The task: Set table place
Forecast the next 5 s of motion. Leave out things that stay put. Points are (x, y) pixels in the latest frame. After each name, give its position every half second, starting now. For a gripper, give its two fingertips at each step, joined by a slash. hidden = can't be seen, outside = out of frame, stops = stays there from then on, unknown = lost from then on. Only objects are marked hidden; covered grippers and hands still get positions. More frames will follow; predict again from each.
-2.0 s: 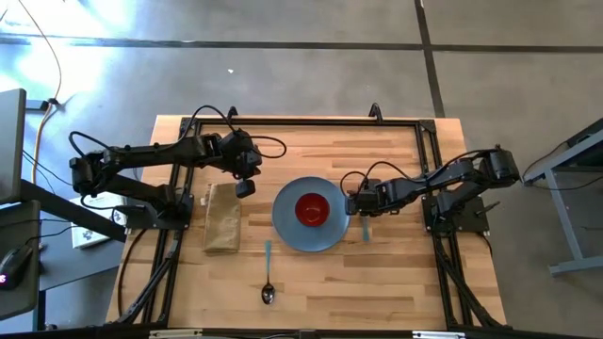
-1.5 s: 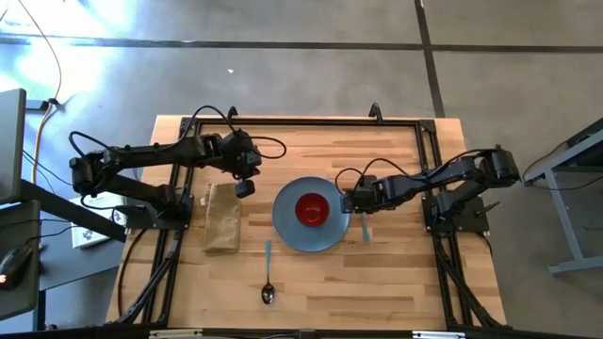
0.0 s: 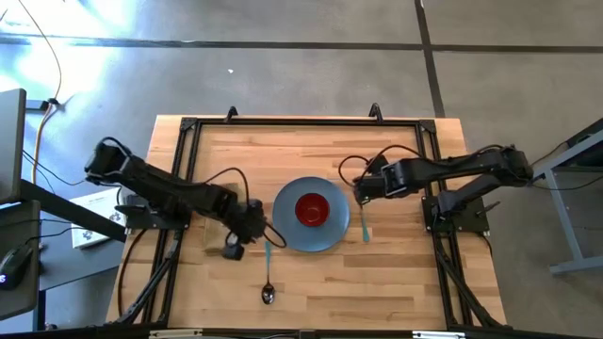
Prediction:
spoon with teal handle: (268, 273) (268, 273) (268, 273) (268, 273) (268, 273) (268, 273) (269, 273) (272, 271) (278, 273) stops
robot's left gripper: (257, 238)/(256, 241) (261, 250)/(261, 255) (263, 269)/(264, 274) (262, 279)/(262, 283) (271, 282)/(272, 285) (272, 280)/(273, 283) (267, 279)/(269, 282) (270, 268)/(272, 271) (277, 269)/(279, 272) (277, 272)/(277, 272) (272, 273)/(272, 273)
robot's right gripper: (372, 185)/(376, 183) (381, 178)/(385, 176) (385, 170)/(389, 168) (384, 163)/(388, 161) (383, 163)/(387, 161) (382, 162)/(385, 160) stops

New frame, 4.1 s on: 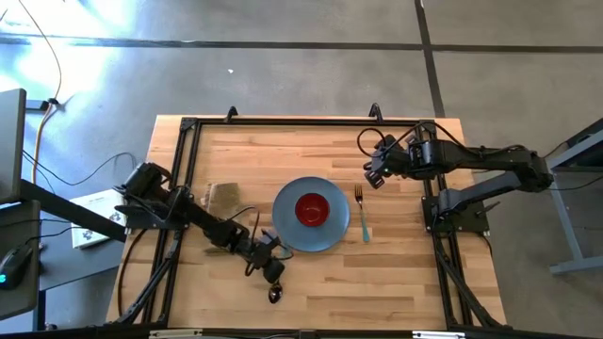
spoon with teal handle: (280, 273) (280, 273) (280, 274) (281, 274) (281, 275) (281, 275) (281, 275) (280, 275) (277, 274) (271, 273) (264, 275)
robot's left gripper: (278, 271)/(279, 273) (277, 272)/(277, 272) (270, 272)/(270, 272) (276, 277)/(276, 277) (272, 275)/(272, 275) (280, 278)/(280, 278) (288, 283)/(288, 283) (290, 260)/(290, 260) (283, 257)/(283, 257) (273, 257)/(273, 257) (259, 259)/(259, 259)

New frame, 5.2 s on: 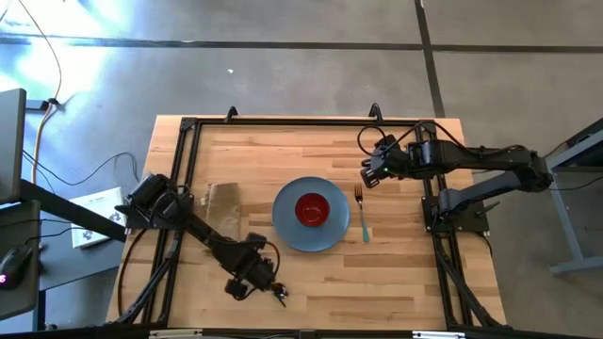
spoon with teal handle: (261, 277) (260, 278) (260, 278) (260, 278) (261, 277) (261, 272) (261, 263) (276, 229) (286, 205) hidden hidden
robot's left gripper: (253, 265)/(253, 265) (256, 268)/(256, 268) (261, 272)/(255, 277) (262, 277)/(254, 286) (261, 278)/(255, 287) (260, 280)/(260, 281) (257, 264)/(257, 264) (267, 229)/(267, 229) (276, 196)/(276, 196) (286, 193)/(286, 193) (303, 193)/(303, 193)

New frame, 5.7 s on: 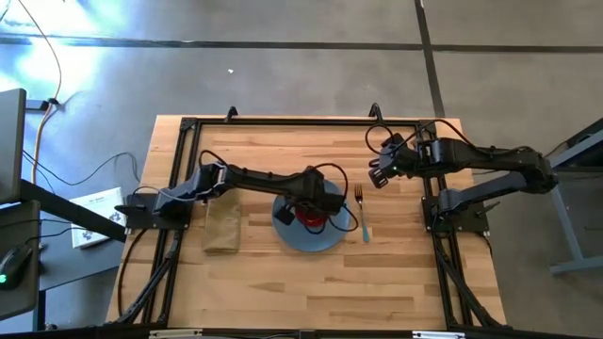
robot's left gripper: (295, 193)/(295, 193) (298, 193)/(298, 193) (296, 195)/(296, 195) (297, 197)/(297, 197) (299, 193)/(295, 197) (316, 185)/(311, 192) (306, 181)/(305, 185) (286, 173)/(286, 173) (254, 187)/(254, 187) (244, 188)/(244, 188) (243, 191)/(243, 191)
robot's right gripper: (380, 162)/(384, 160) (380, 161)/(384, 159) (380, 161)/(384, 159) (380, 161)/(384, 158) (380, 160)/(384, 158) (379, 158)/(383, 156) (400, 150)/(400, 150) (416, 154)/(416, 154) (402, 168)/(402, 168) (406, 170)/(406, 170) (402, 173)/(402, 173)

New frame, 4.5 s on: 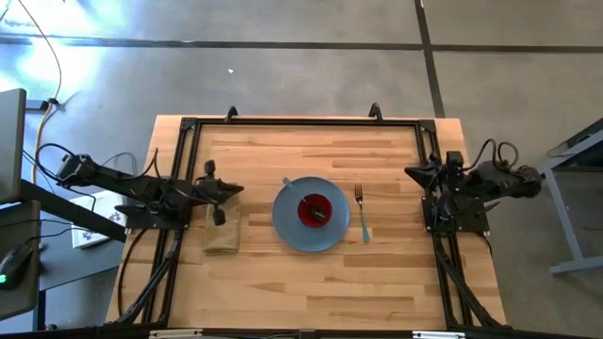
robot's right gripper: (406, 170)/(406, 170) (402, 173)/(402, 173) (380, 204)/(380, 204) (374, 225)/(374, 225) (369, 229)/(369, 229) (365, 230)/(365, 230) (364, 225)/(364, 225) (358, 205)/(358, 205) (352, 208)/(352, 208) (354, 212)/(354, 212) (367, 212)/(367, 212)

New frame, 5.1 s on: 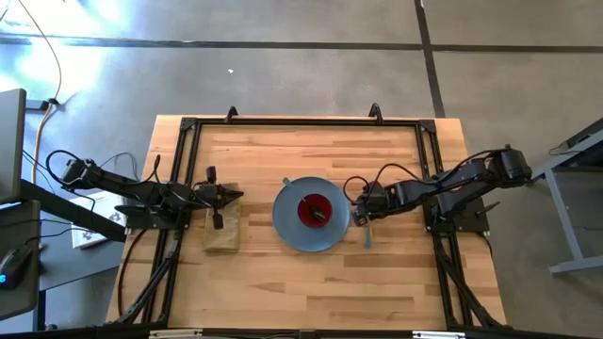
robot's right gripper: (366, 212)/(366, 212) (363, 209)/(363, 209) (367, 203)/(367, 203) (367, 203)/(367, 203) (362, 202)/(362, 202) (359, 198)/(359, 198) (358, 196)/(358, 196) (358, 183)/(358, 183) (386, 173)/(386, 173) (381, 200)/(381, 200) (380, 200)/(380, 200)

